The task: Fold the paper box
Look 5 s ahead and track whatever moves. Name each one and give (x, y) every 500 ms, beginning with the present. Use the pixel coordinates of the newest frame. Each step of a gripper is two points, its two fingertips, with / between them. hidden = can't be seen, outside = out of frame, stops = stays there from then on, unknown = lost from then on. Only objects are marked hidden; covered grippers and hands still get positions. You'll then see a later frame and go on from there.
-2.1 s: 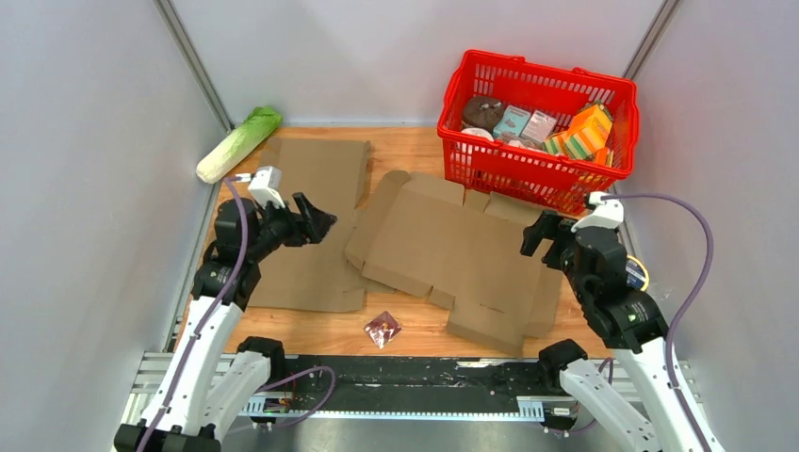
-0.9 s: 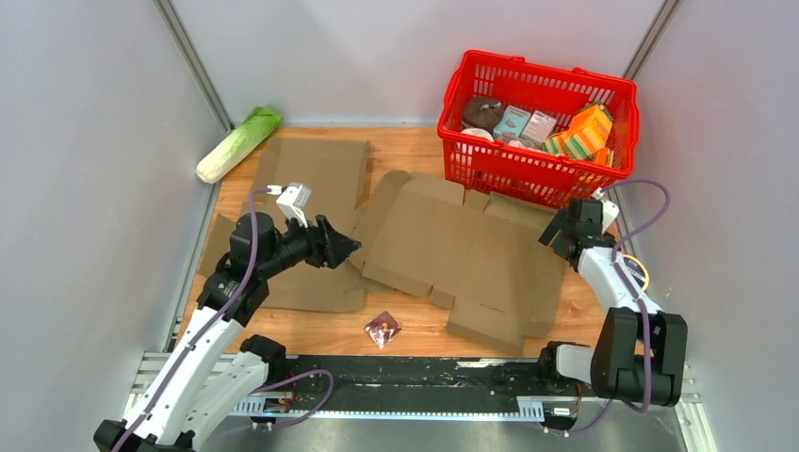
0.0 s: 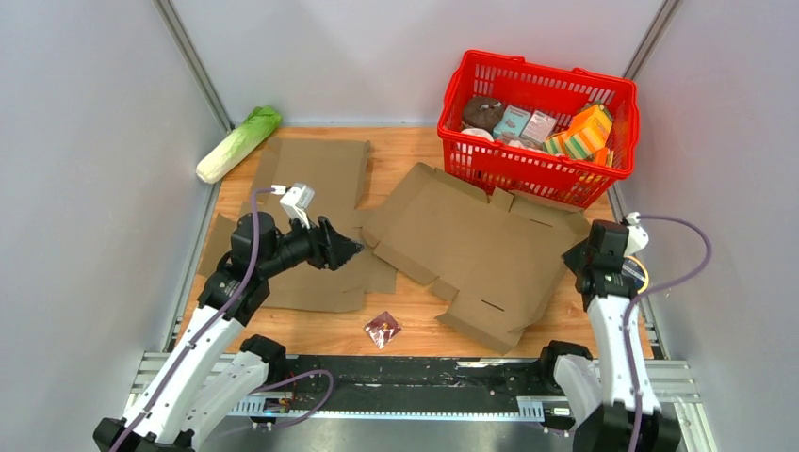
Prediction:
brown cardboard box: (477, 250) (481, 250) (481, 225) (472, 181) (476, 187) (447, 235) (422, 260) (419, 266) (418, 267) (416, 269) (406, 273)
robot's left gripper: (346, 238)/(363, 244) (343, 230)/(359, 236) (327, 199)/(345, 207) (314, 151)/(333, 162) (286, 160)/(307, 170) (291, 161)/(313, 169) (324, 163)/(347, 168) (352, 156)/(371, 161) (370, 150)/(390, 156) (378, 157)/(382, 158) (382, 164)/(382, 164)
robot's right gripper: (573, 254)/(573, 254) (562, 240)/(562, 240) (553, 181)/(553, 181) (525, 108)/(525, 108) (526, 126)/(526, 126) (498, 116)/(498, 116) (436, 158)/(436, 158) (423, 171)/(424, 171) stops

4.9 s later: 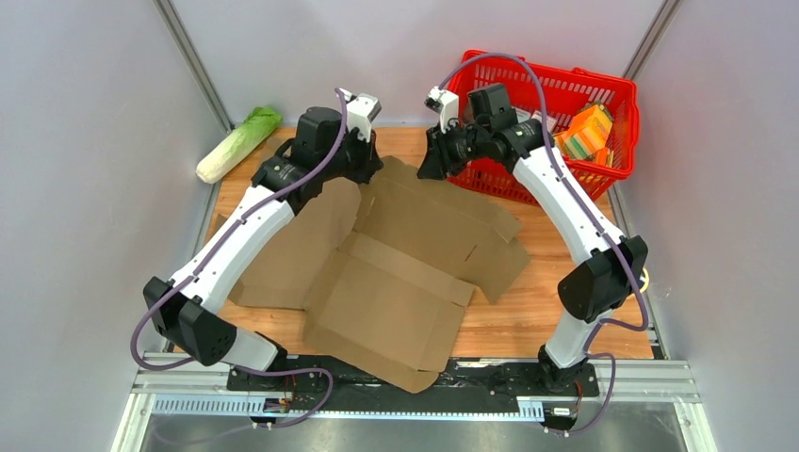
brown cardboard box: (408, 272) (392, 275) (392, 276) (392, 277) (393, 274) (395, 264) (396, 261) (398, 264) (398, 256) stops
robot's left gripper: (382, 164)/(382, 164) (381, 165)/(382, 165) (402, 170)/(413, 171) (351, 183)/(376, 191) (336, 197)/(354, 203) (335, 203)/(335, 203) (335, 205)/(335, 205) (328, 207)/(334, 208) (372, 224)/(372, 224) (359, 197)/(359, 197) (352, 201)/(352, 201)

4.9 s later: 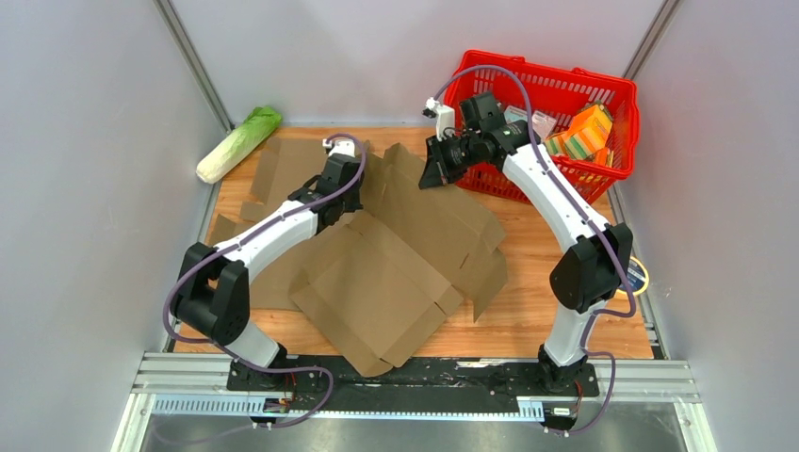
robot's left gripper: (350, 198)/(350, 198) (364, 218)/(364, 218) (368, 219)/(368, 219) (368, 193)/(368, 193) (363, 196)/(363, 196) (372, 204)/(372, 204) (382, 217)/(382, 217) (385, 227)/(385, 227) (367, 205)/(372, 206) (358, 170)/(370, 173) (370, 162)/(381, 166)

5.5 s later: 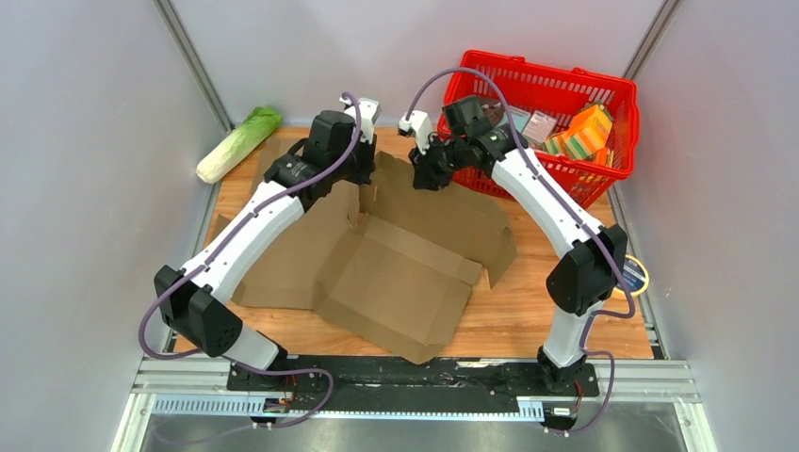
brown cardboard box: (411, 257) (408, 258) (405, 259) (403, 260) (407, 262) (411, 265) (417, 266) (427, 256) (431, 246) (430, 241) (431, 239)
robot's left gripper: (373, 166)/(373, 166) (357, 176)/(357, 176) (353, 179)/(353, 179) (348, 182)/(348, 182) (347, 186)/(347, 186) (345, 190)/(345, 190) (342, 202)/(350, 203) (321, 212)/(333, 213) (322, 228)/(342, 229) (310, 223)/(332, 218) (339, 218)/(339, 218)
robot's right gripper: (415, 186)/(417, 182) (417, 169)/(455, 164) (412, 161)/(434, 190) (401, 161)/(410, 199) (402, 172)/(408, 194) (399, 168)/(405, 186) (400, 179)/(403, 185) (398, 180)/(400, 183) (396, 181)/(396, 182) stops

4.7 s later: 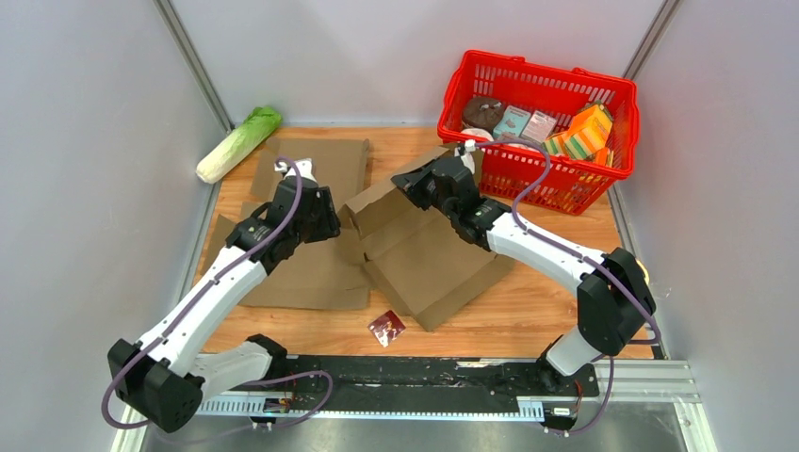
brown cardboard box: (429, 241) (432, 238) (433, 235) (434, 237) (434, 241) (434, 245) (436, 245) (438, 246) (443, 248) stops
robot's left gripper: (322, 225)/(339, 222) (343, 217)/(343, 217) (347, 209)/(347, 209) (346, 198)/(346, 198) (344, 176)/(344, 176) (347, 176)/(351, 175) (333, 194)/(350, 195) (351, 202)/(366, 205) (362, 200)/(375, 204) (341, 204)/(365, 208) (347, 203)/(374, 206)
robot's right gripper: (395, 177)/(396, 178) (395, 177)/(395, 177) (396, 170)/(396, 171) (396, 168)/(396, 168) (400, 163)/(400, 163) (405, 170)/(406, 170) (412, 172)/(412, 173) (416, 169)/(416, 169) (417, 170)/(417, 170) (425, 172)/(425, 173) (424, 170)/(424, 171)

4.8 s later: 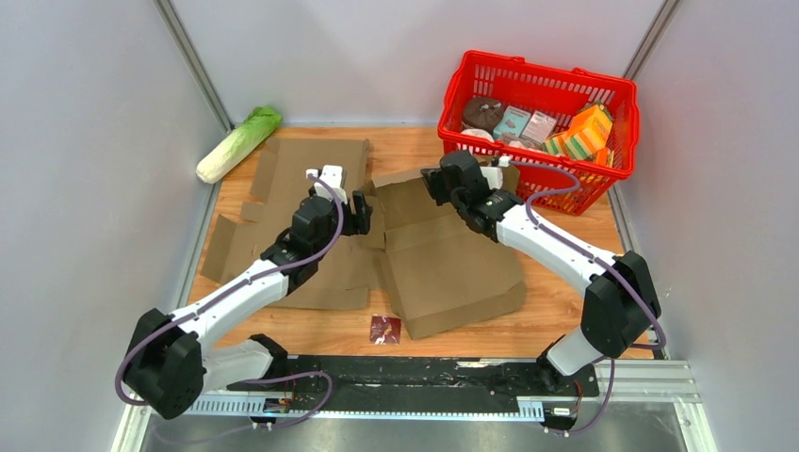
brown cardboard box: (444, 248) (444, 248) (444, 248) (443, 248) (443, 248) (451, 249) (458, 251) (459, 245) (464, 237) (467, 234) (472, 232)
robot's left gripper: (344, 203)/(370, 206) (352, 206)/(379, 209) (356, 206)/(384, 206) (358, 206)/(381, 209) (360, 210)/(381, 217) (365, 213)/(384, 220) (380, 210)/(396, 218) (359, 201)/(381, 211) (357, 206)/(369, 207) (394, 196)/(395, 196) (401, 201)/(408, 203)
robot's right gripper: (424, 171)/(424, 172) (424, 171)/(424, 172) (421, 172)/(421, 172) (421, 170)/(421, 170) (419, 167)/(419, 167) (422, 168)/(422, 168) (431, 167)/(431, 167) (440, 171)/(441, 171) (466, 163)/(466, 163) stops

